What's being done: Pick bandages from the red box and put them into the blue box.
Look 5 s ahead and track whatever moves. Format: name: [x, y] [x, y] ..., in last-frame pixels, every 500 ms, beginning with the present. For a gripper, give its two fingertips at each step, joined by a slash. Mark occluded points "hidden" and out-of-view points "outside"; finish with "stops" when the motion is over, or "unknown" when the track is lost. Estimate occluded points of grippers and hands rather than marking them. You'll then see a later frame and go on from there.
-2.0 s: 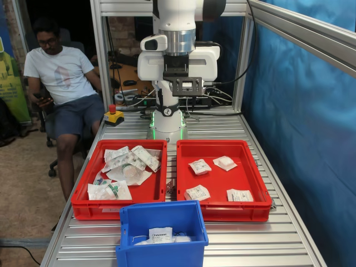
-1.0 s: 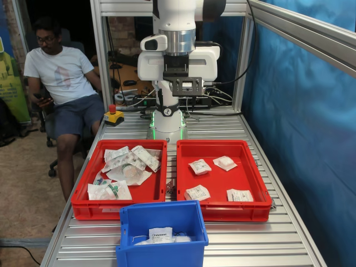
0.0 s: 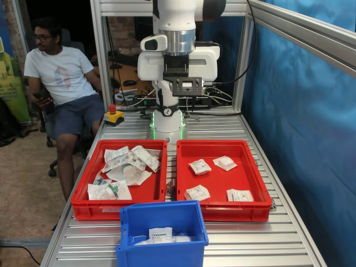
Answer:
gripper: [162, 105]/[191, 106] [162, 105]/[191, 106] [163, 105]/[191, 106] [175, 116]/[204, 116] [186, 144]/[214, 143] [192, 162]/[218, 161] [207, 173]/[233, 171] [220, 175]/[244, 172] [227, 184]/[250, 180] [224, 189]/[246, 186] [223, 190]/[245, 187]

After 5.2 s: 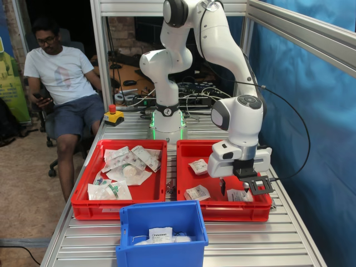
white bandage packet: [240, 196] [240, 196] [240, 196] [241, 196] [242, 196] [243, 196] [247, 195] [250, 194] [247, 191] [236, 176] [208, 154]
gripper: [224, 190]/[246, 188] [224, 190]/[247, 188] [226, 191]/[249, 191] [229, 194]/[252, 193] [229, 195]/[252, 195] [231, 196]/[254, 195] [240, 196]/[253, 195] [245, 195]/[250, 195] [245, 193]/[249, 193] [234, 174]/[238, 174] [206, 151]/[211, 151]

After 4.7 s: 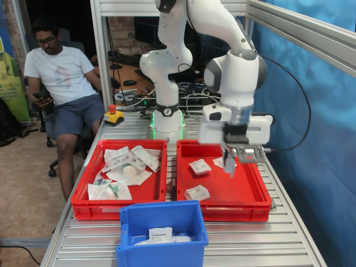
white bandage packet: [229, 165] [194, 147] [172, 154] [172, 172] [172, 190] [172, 220] [171, 240] stops
gripper: [226, 163]/[230, 163] [192, 148]/[197, 148] [170, 154]/[175, 155] [172, 176]/[177, 177] [172, 186]/[177, 187] [168, 184]/[178, 186] [162, 182]/[184, 187] [157, 181]/[189, 188] stops

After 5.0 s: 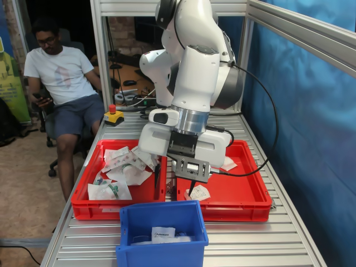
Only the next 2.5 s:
gripper: [157, 181]/[189, 188] [156, 176]/[188, 183] [158, 146]/[191, 150] [164, 117]/[194, 118] [162, 107]/[191, 107] [164, 102]/[193, 102]

